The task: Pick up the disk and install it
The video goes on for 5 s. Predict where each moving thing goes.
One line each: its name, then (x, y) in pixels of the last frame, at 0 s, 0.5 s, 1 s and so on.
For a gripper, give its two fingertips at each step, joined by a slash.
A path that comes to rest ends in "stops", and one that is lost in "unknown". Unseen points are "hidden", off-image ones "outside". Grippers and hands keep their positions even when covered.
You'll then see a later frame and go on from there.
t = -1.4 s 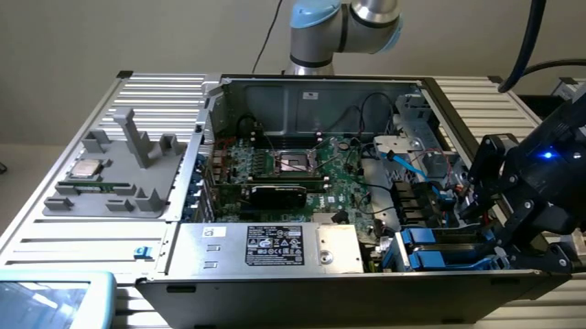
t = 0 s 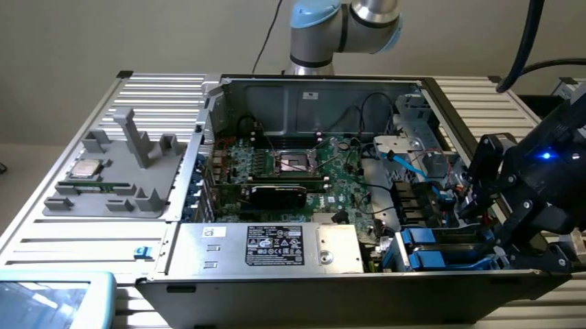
gripper: (485, 249)/(468, 217) (487, 248)/(469, 217) (490, 248)/(469, 217) (498, 246)/(475, 217) (503, 246)/(478, 217) (501, 246)/(476, 218) (498, 246)/(472, 218) (499, 245)/(471, 219) (505, 244)/(476, 218) (507, 243)/(477, 218) (502, 239)/(479, 221)

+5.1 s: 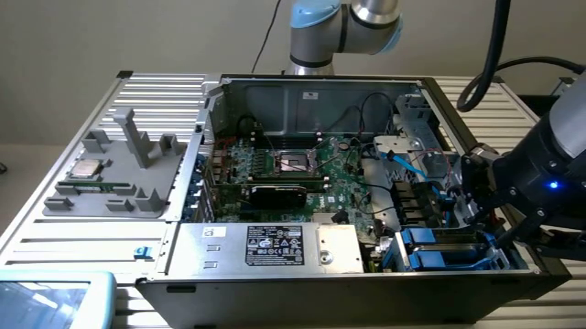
gripper: (502, 239)/(479, 221) (501, 238)/(478, 220) (505, 240)/(481, 222) (506, 245)/(482, 227) (506, 247)/(481, 229) (507, 245)/(483, 228) (510, 241)/(486, 224) (511, 237)/(486, 220) (505, 229)/(489, 219) (500, 224)/(489, 217) (494, 221)/(489, 218)

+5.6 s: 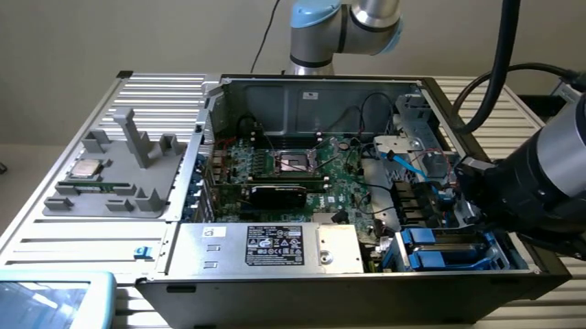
gripper: (489, 222)/(484, 219) (475, 223)/(471, 220) (471, 224)/(467, 221) (463, 227)/(458, 224) (456, 229)/(452, 226) (456, 229)/(452, 225) (457, 229)/(453, 226) (461, 239)/(457, 236) (466, 249)/(461, 245) (471, 255)/(466, 251) (471, 251)/(466, 247)

